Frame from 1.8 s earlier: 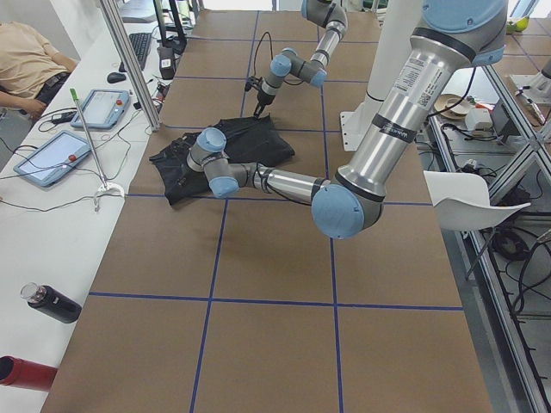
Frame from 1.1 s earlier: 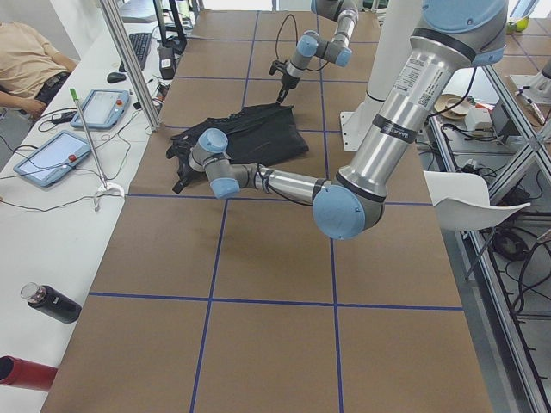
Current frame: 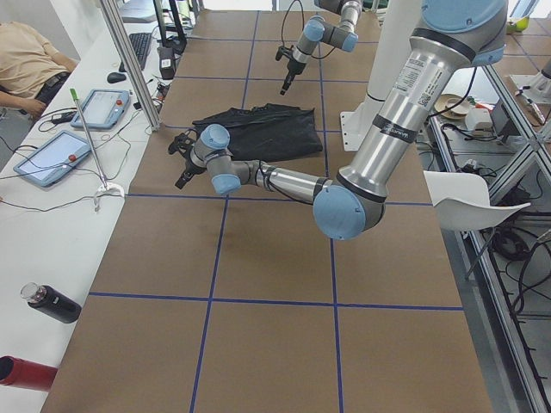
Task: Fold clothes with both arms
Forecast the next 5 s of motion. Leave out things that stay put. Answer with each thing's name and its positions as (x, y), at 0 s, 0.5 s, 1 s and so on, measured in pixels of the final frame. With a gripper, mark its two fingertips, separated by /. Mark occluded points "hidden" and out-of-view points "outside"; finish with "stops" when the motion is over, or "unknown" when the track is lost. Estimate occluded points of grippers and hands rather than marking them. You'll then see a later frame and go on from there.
robot's right gripper: (282, 94)/(284, 92) (259, 90)/(264, 80) (241, 107)/(246, 95) (239, 123)/(242, 114) (248, 129)/(250, 122) (245, 122)/(245, 122) (246, 109)/(246, 109) (253, 103)/(253, 100) (255, 105)/(258, 93) (283, 112)/(286, 98) (292, 115)/(294, 100)

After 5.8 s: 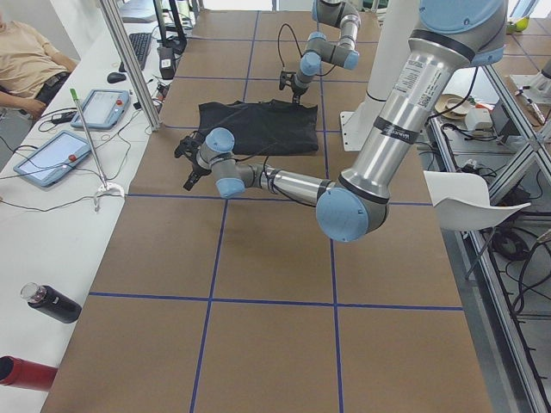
robot's left gripper: (188, 186)/(200, 170) (188, 186)/(200, 170) (198, 174)/(208, 156) (247, 149)/(253, 130) (293, 142)/(295, 124) (311, 151)/(310, 134) (317, 151)/(316, 140) (318, 150)/(317, 141) (317, 152)/(317, 143) (317, 150)/(317, 144) (316, 142)/(316, 141)
robot's right gripper: (293, 108)/(294, 93) (294, 100)/(295, 85) (289, 95)/(290, 81) (285, 90)/(286, 80) (284, 83)/(285, 74) stops

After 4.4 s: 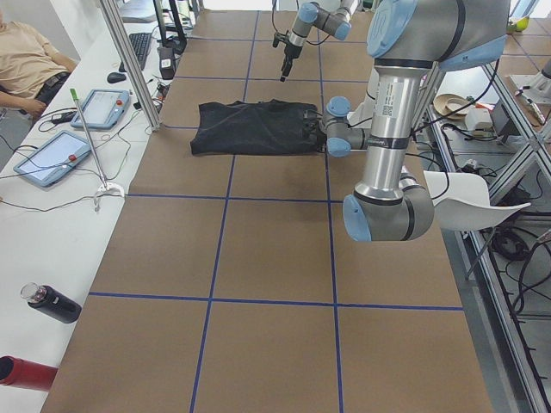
black garment: (256, 129) (256, 129) (256, 129) (256, 129) (256, 129) (256, 129) (256, 129) (259, 128) (267, 126) stops
robot's left gripper: (317, 151)/(317, 144) (316, 143)/(316, 142) (316, 140)/(316, 140) (317, 140)/(317, 139) (318, 140)/(318, 139) (318, 140)/(318, 139) (318, 140)/(318, 139) (318, 139)/(318, 139) (321, 127)/(321, 126) (334, 104)/(334, 103) (320, 106)/(320, 106)
robot's right gripper: (282, 81)/(283, 72) (281, 81)/(283, 72) (287, 90)/(290, 82) (289, 103)/(294, 97) (289, 107)/(294, 101) (290, 108)/(295, 103) (292, 108)/(294, 105) (294, 107)/(294, 106) (295, 102)/(295, 101) (309, 84)/(309, 84) (296, 90)/(296, 89)

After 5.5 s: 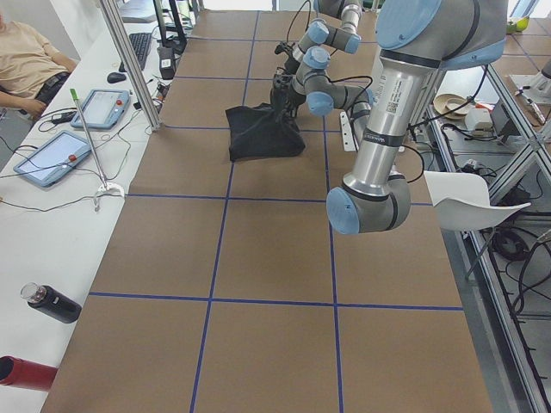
black garment: (266, 129) (261, 130) (256, 130) (253, 131) (254, 131) (254, 132) (254, 132) (253, 131) stops
robot's left gripper: (285, 116)/(285, 116) (261, 122)/(261, 122) (242, 131)/(242, 130) (232, 145)/(232, 144) (227, 144)/(229, 136) (217, 148)/(226, 134) (217, 150)/(226, 135) (217, 149)/(227, 134) (219, 145)/(229, 130) stops
robot's right gripper: (274, 91)/(275, 90) (259, 91)/(260, 90) (246, 95)/(246, 95) (237, 102)/(237, 102) (225, 99)/(232, 93) (235, 96)/(243, 87) (257, 115)/(264, 105) (254, 124)/(258, 116) (230, 118)/(232, 115) (210, 110)/(210, 110) (209, 108)/(213, 104)

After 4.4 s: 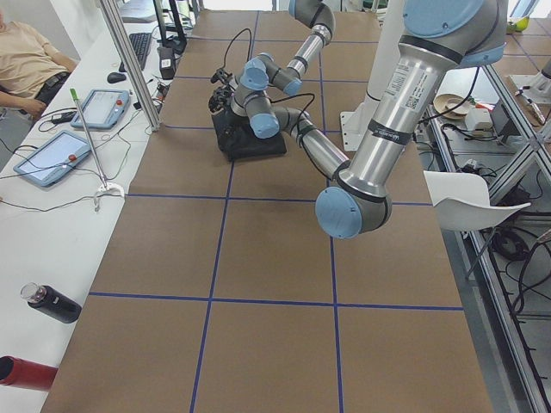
robot's left gripper: (222, 144)/(232, 128) (222, 144)/(232, 128) (226, 146)/(237, 131) (216, 161)/(232, 148) (202, 207)/(222, 191) (211, 255)/(228, 231) (224, 280)/(241, 254) (230, 282)/(246, 255) (230, 281)/(246, 254) (230, 281)/(246, 255) (236, 290)/(251, 263)
robot's right gripper: (212, 111)/(212, 111) (208, 108)/(210, 106) (224, 91)/(230, 81) (249, 54)/(251, 43) (265, 21)/(264, 11) (286, 6)/outside (293, 3)/outside (290, 6)/outside stops

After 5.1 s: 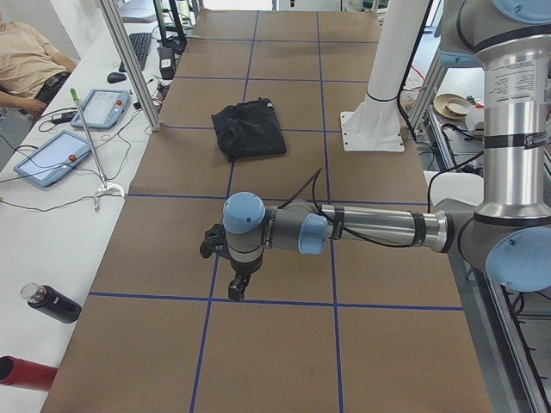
robot's left gripper: (241, 295)/(255, 267) (261, 317)/(271, 286) (260, 317)/(270, 286) (258, 315)/(269, 284) (258, 315)/(268, 284) (257, 314)/(268, 284) (256, 313)/(267, 283) stops

